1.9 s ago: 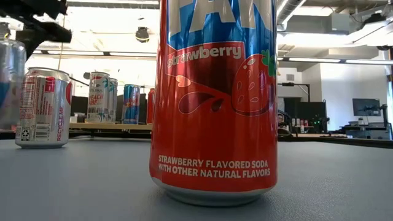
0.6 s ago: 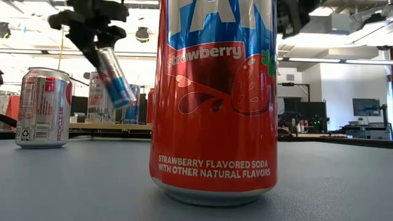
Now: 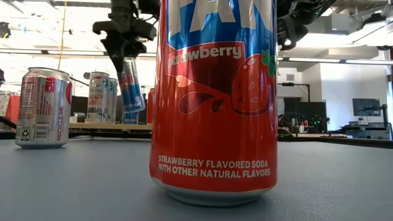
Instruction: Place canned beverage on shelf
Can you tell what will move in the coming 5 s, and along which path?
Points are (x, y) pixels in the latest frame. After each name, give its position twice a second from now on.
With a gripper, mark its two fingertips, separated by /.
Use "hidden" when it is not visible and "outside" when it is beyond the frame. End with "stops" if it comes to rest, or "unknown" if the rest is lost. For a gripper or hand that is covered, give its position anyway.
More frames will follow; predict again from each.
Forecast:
blue and silver Red Bull can: (131, 85) (129, 89) (128, 91) (124, 94) (120, 98) stops
robot's left gripper: (129, 74)/(120, 71) (125, 80)/(119, 77) (127, 80)/(121, 77) (120, 85)/(114, 82) (120, 88)/(113, 85) (122, 85)/(114, 82) (119, 63)/(115, 58) (119, 46)/(121, 44) (106, 28)/(112, 28) (104, 30)/(106, 30) (103, 34)/(103, 34)
robot's right gripper: (223, 60)/(223, 60) (228, 49)/(228, 49) (221, 46)/(221, 46) (221, 45)/(221, 45) (221, 44)/(221, 44) (219, 42)/(219, 42) (212, 19)/(212, 19) (166, 32)/(166, 32) (126, 66)/(126, 66) (120, 82)/(120, 82) (123, 80)/(123, 80)

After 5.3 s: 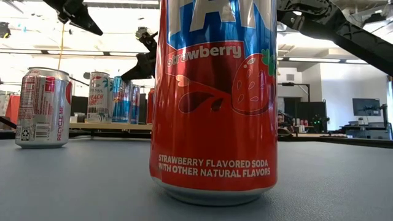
robot's left gripper: (103, 34)/(103, 34) (102, 36)/(102, 36) (99, 39)/(99, 39) (98, 40)/(98, 40) (98, 40)/(98, 40) (101, 47)/(101, 47) (117, 35)/(117, 35) (104, 9)/(104, 9) (96, 15)/(96, 15) (97, 19)/(97, 19) (99, 45)/(99, 45)
robot's right gripper: (123, 77)/(123, 77) (124, 75)/(124, 75) (119, 76)/(119, 76) (118, 80)/(118, 80) (120, 81)/(120, 81) (141, 47)/(141, 47) (226, 6)/(226, 6) outside outside outside outside

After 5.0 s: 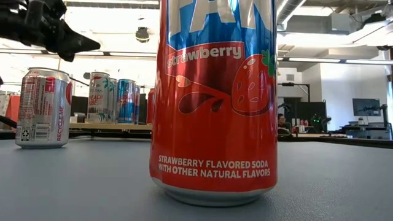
robot's left gripper: (99, 45)/(99, 45) (106, 49)/(106, 49) (104, 54)/(104, 54) (105, 67)/(103, 65) (106, 72)/(102, 70) (106, 74)/(102, 71) (105, 75)/(103, 73) stops
robot's right gripper: outside outside outside outside outside/(198, 3) outside outside outside outside outside outside

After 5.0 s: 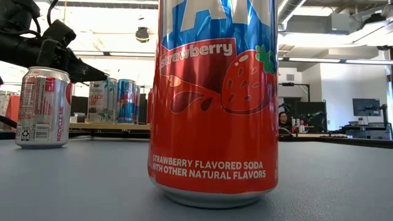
red strawberry Fanta can: (214, 98) (214, 98) (214, 98) (214, 98) (214, 98) (214, 98) (214, 98) (203, 70) (167, 42) (150, 50) (149, 79)
robot's right gripper: outside outside outside/(197, 15) outside/(186, 54) outside/(190, 61) outside/(196, 45) outside/(196, 43) outside/(198, 34) outside/(167, 7) (153, 37)/(160, 47) (143, 65)/(151, 70)

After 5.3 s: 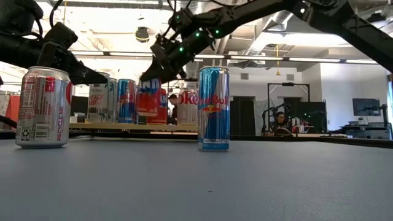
robot's right gripper: (143, 79)/(152, 83) (146, 87)/(154, 91) (145, 89)/(154, 93) (141, 81)/(153, 87) (144, 66)/(154, 73) (157, 80)/(158, 80) (156, 92)/(156, 92) (158, 92)/(158, 92) (158, 93)/(158, 93) (182, 44)/(182, 44) (226, 61)/(226, 61)

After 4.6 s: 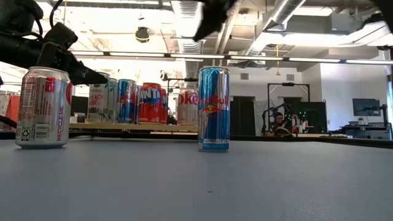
silver Diet Coke can: hidden hidden hidden hidden hidden hidden hidden hidden (215, 63) (187, 53) (177, 69)
robot's right gripper: (194, 42)/(194, 42) (227, 67)/(227, 67) (219, 86)/(221, 89) (217, 87)/(223, 93) (210, 102)/(217, 107) (211, 108)/(219, 111) (213, 114)/(220, 115) (219, 107)/(225, 107) (212, 45)/(219, 46) (180, 33)/(188, 37) (169, 62)/(178, 67)

